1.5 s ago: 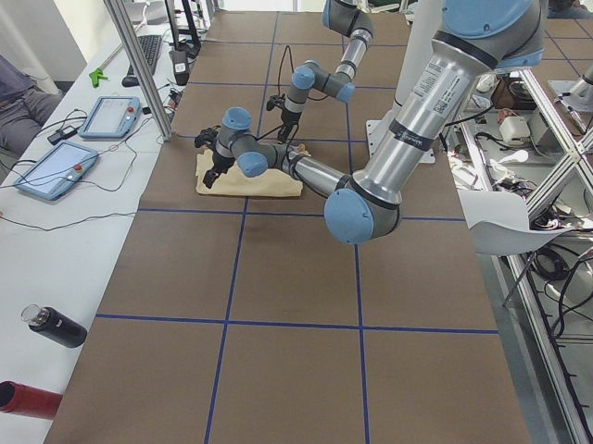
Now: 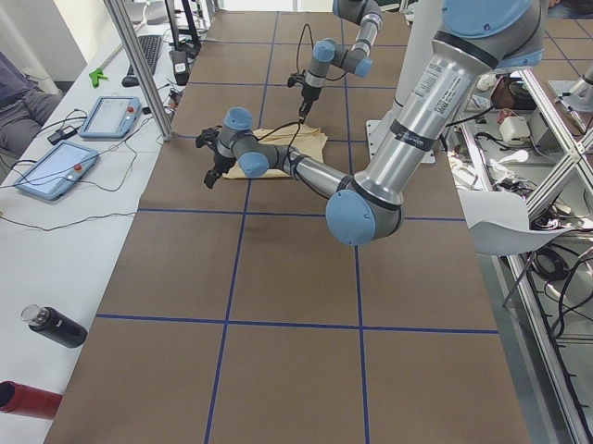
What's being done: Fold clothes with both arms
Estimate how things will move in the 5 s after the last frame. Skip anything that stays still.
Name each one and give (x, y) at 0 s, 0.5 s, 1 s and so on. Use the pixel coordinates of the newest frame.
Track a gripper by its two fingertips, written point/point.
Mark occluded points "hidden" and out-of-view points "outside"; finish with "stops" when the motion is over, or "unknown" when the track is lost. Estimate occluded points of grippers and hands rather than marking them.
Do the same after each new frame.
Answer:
pale yellow shirt: (276, 153) (281, 150) (285, 147) stops
robot's left gripper: (210, 187)/(225, 174) (212, 188)/(226, 174) (213, 189)/(228, 175) (215, 187)/(229, 174) (215, 187)/(230, 173) (216, 186)/(231, 172) (216, 186)/(231, 172) (216, 186)/(231, 172) (217, 186)/(232, 172) (243, 184)/(254, 166) (288, 174)/(292, 154)
robot's right gripper: (301, 122)/(301, 122) (316, 118)/(316, 118) (308, 120)/(312, 113) (294, 131)/(299, 117) (292, 132)/(296, 117) (292, 133)/(296, 117) (292, 130)/(296, 113) (295, 116)/(297, 99) (298, 107)/(299, 92) (302, 101)/(304, 89) (307, 94)/(310, 84)

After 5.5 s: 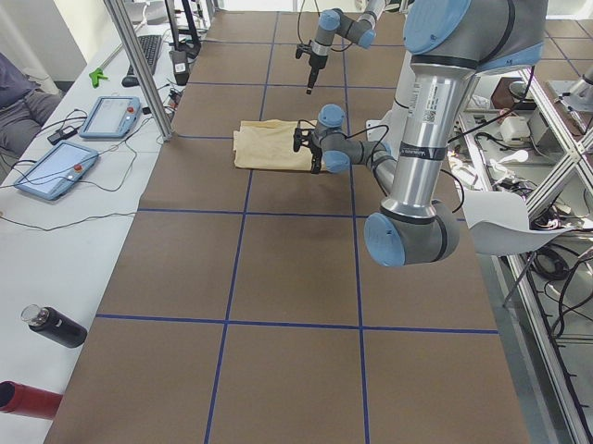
robot's left gripper: (312, 172)/(314, 154) (319, 171)/(320, 158) (323, 173)/(324, 160) (326, 170)/(326, 160) (326, 164)/(326, 164) (326, 164)/(326, 164) (327, 163)/(327, 163) (327, 162)/(327, 162) (327, 161)/(327, 161) (327, 158)/(327, 158) (334, 148)/(334, 148)
robot's right gripper: (308, 93)/(311, 84) (309, 94)/(312, 85) (309, 95)/(312, 86) (310, 96)/(313, 86) (313, 104)/(317, 96) (317, 118)/(327, 111) (321, 130)/(333, 124) (326, 134)/(338, 128) (327, 134)/(337, 131) (330, 132)/(331, 132) (333, 118)/(333, 118)

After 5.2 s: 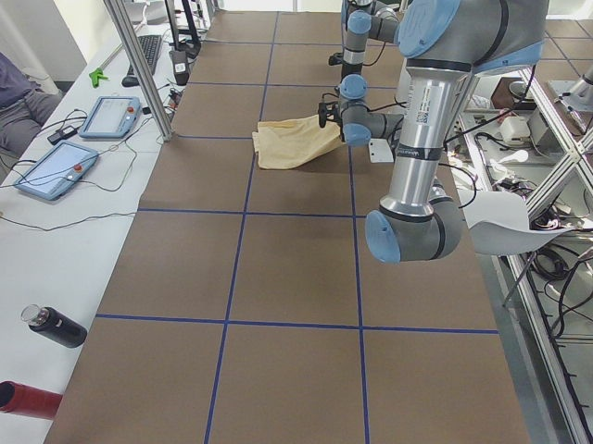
robot's left gripper: (342, 137)/(342, 137) (352, 124)/(352, 123) (322, 129)/(322, 129) (291, 137)/(291, 136) (275, 152)/(275, 152) (256, 159)/(261, 148) (245, 170)/(256, 154) stops
robot's right gripper: (345, 107)/(345, 107) (349, 98)/(349, 98) (319, 106)/(319, 105) (294, 108)/(295, 108) (279, 117)/(280, 117) (267, 112)/(276, 109) (280, 126)/(293, 119) (286, 146)/(296, 136) (275, 146)/(282, 133) (259, 139)/(264, 126) (250, 121)/(255, 109)

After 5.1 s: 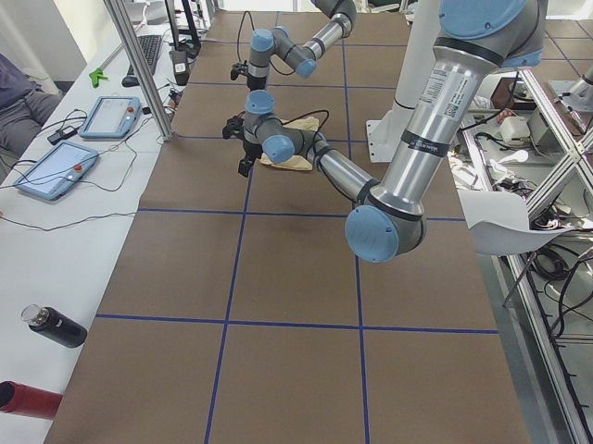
robot's left gripper: (245, 176)/(258, 160) (226, 207)/(244, 192) (211, 256)/(235, 238) (231, 304)/(252, 279) (250, 313)/(266, 284) (265, 319)/(276, 287) (264, 316)/(275, 285) (261, 312)/(274, 281) stops
robot's right gripper: (250, 114)/(255, 102) (262, 68)/(263, 57) (277, 31)/(275, 22) (301, 11)/(299, 4) (311, 7)/outside stops

